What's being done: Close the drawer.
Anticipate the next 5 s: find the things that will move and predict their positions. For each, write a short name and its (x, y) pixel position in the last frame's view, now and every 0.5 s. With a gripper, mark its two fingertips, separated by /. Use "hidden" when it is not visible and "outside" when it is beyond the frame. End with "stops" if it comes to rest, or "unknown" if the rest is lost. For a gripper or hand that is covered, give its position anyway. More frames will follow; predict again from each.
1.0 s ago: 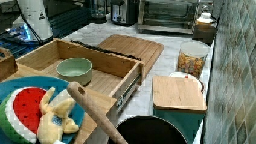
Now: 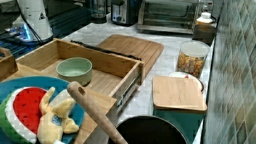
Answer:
wooden drawer with black handle: (81, 71) (81, 71) (81, 71) (81, 71) (81, 71) (81, 71) (81, 71) (74, 76) (63, 86) (45, 101) (44, 101)
light green bowl: (74, 71) (74, 71) (74, 71) (74, 71) (74, 71) (74, 71) (74, 71) (66, 77) (52, 87) hidden hidden
black robot gripper: outside (126, 22)/(129, 22) (132, 29)/(134, 28) (130, 36)/(133, 36) (124, 45)/(127, 44) (118, 53)/(121, 52) (114, 55)/(117, 54) (106, 60)/(109, 59) (96, 69)/(100, 68) (81, 84)/(85, 82) (81, 84)/(85, 83)

